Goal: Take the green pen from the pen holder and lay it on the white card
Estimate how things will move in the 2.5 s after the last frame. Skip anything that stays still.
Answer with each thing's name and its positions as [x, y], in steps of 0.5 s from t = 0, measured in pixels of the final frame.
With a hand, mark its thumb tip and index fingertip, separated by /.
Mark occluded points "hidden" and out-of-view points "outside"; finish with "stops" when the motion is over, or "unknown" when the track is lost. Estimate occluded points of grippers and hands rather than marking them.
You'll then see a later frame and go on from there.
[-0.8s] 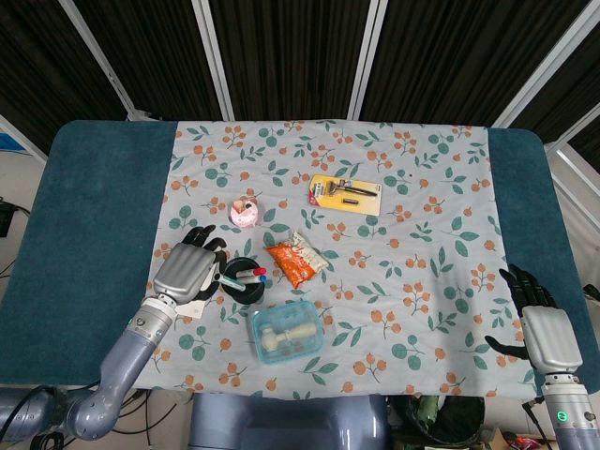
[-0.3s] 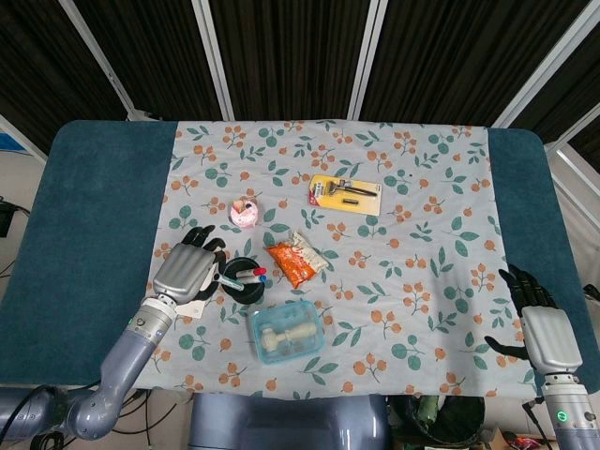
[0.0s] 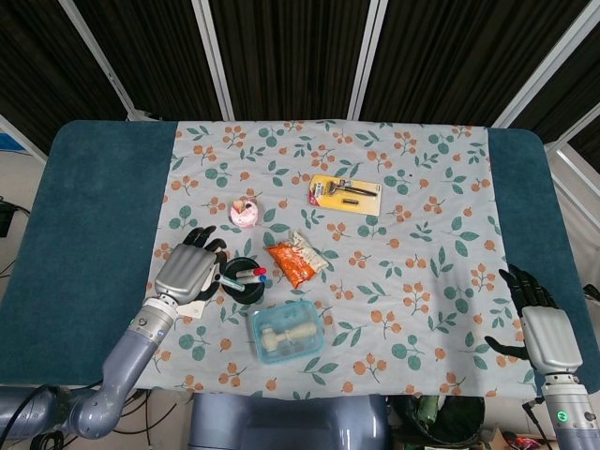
green pen: [234, 285] [234, 285] [220, 257] [188, 264] [179, 274] [174, 289]
left robot hand: [218, 279]/[223, 270] [219, 279]/[224, 269] [197, 256]/[202, 246] [166, 262]/[170, 253] [160, 271]/[168, 239] [128, 288]/[130, 227]

